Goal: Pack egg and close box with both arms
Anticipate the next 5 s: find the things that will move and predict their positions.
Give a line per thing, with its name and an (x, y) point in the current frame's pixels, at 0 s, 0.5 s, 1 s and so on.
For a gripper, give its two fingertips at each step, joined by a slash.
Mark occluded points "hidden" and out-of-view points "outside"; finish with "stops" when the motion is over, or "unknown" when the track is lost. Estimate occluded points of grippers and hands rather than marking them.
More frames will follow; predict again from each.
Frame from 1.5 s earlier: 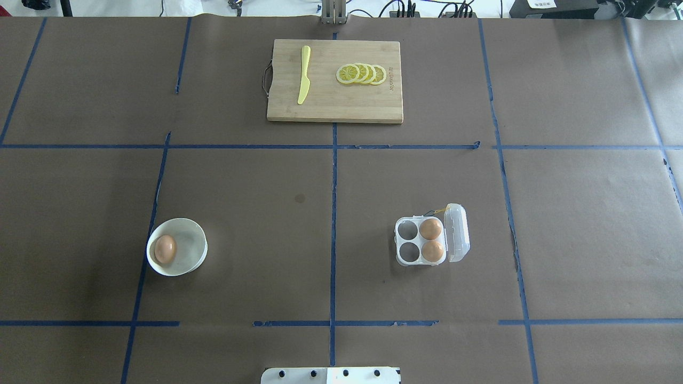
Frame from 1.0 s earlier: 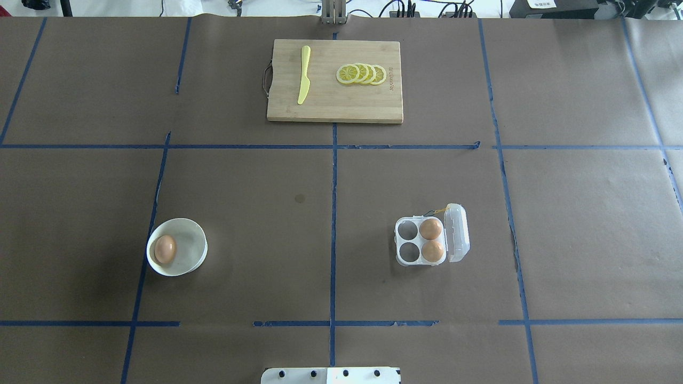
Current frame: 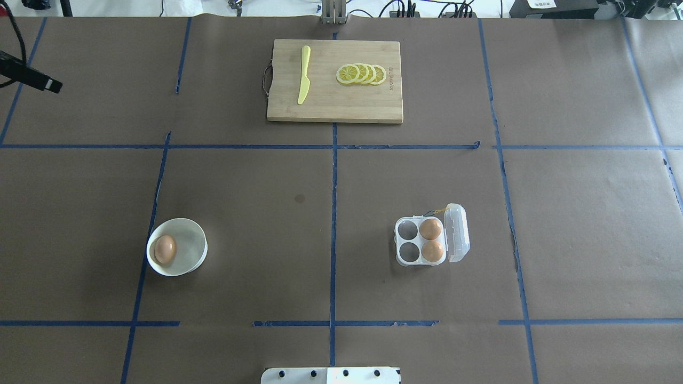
brown egg: (164, 250) (164, 250) (164, 250) (164, 250) (164, 250) (164, 250) (167, 251) (171, 251) (173, 250) (177, 249) (182, 249)
robot's left gripper: (27, 71)/(61, 89) (113, 142)/(152, 143) (142, 211)/(183, 205) (152, 235)/(191, 229) (153, 242)/(190, 237) (153, 244)/(189, 239) (157, 247)/(194, 242) (161, 248)/(197, 243) (162, 250)/(197, 246) stops

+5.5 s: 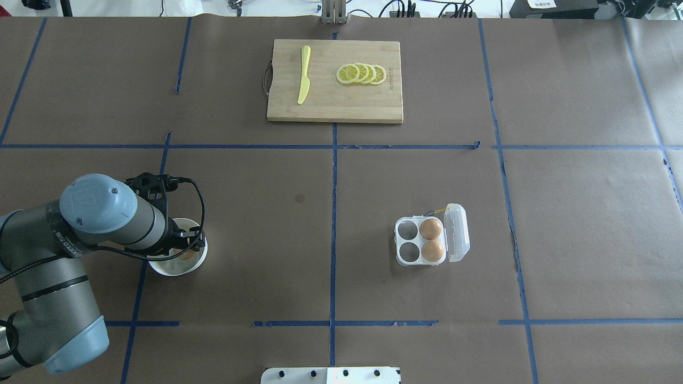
brown egg: (186, 249) (186, 249) (179, 245) (171, 240) (176, 233) (261, 194) (322, 199) (383, 204) (408, 210) (408, 218) (408, 225)
robot's left gripper: (169, 251)/(197, 247) (171, 250)/(196, 247) (171, 243)/(192, 241) (162, 240)/(184, 237) (164, 236)/(188, 233) (254, 197)/(277, 194) (338, 194)/(358, 192) (396, 207)/(416, 208) (409, 211)/(428, 214) (405, 218)/(424, 221) (398, 221)/(431, 228)

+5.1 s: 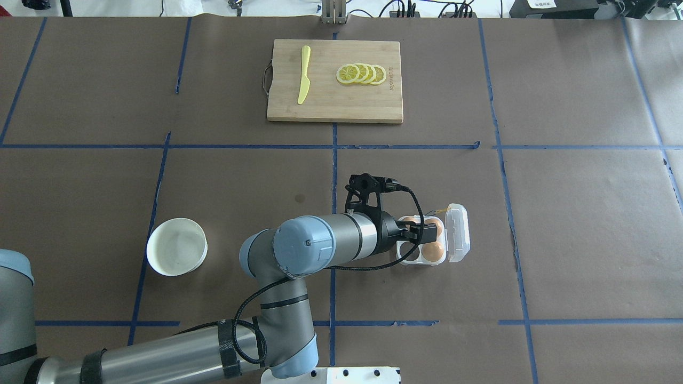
robot's left gripper: (397, 221)/(433, 228) (392, 197)/(431, 202) (336, 164)/(376, 169) (279, 136)/(323, 141) (205, 82)/(251, 93) (126, 40)/(170, 62) (84, 20)/(128, 46) (59, 26)/(101, 53) outside/(29, 65) outside outside
robot's right gripper: outside outside outside (604, 142)/(640, 151) (534, 200)/(551, 203) (504, 233)/(504, 233) (446, 238)/(446, 238) (395, 225)/(396, 225) (400, 173)/(432, 180) (492, 128)/(537, 127) (638, 121)/(679, 111)

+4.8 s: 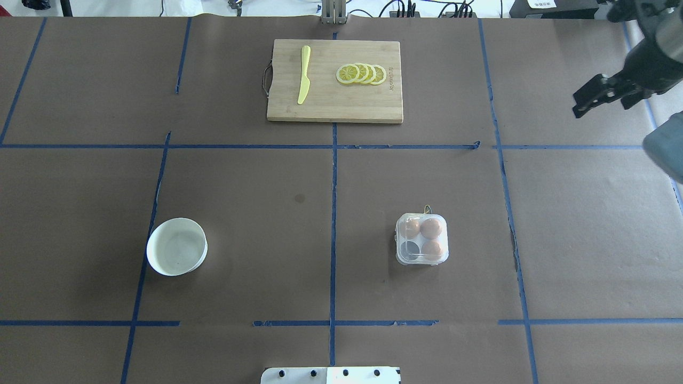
robot's right gripper: (576, 120)/(621, 112) outside outside outside outside outside outside outside outside stops

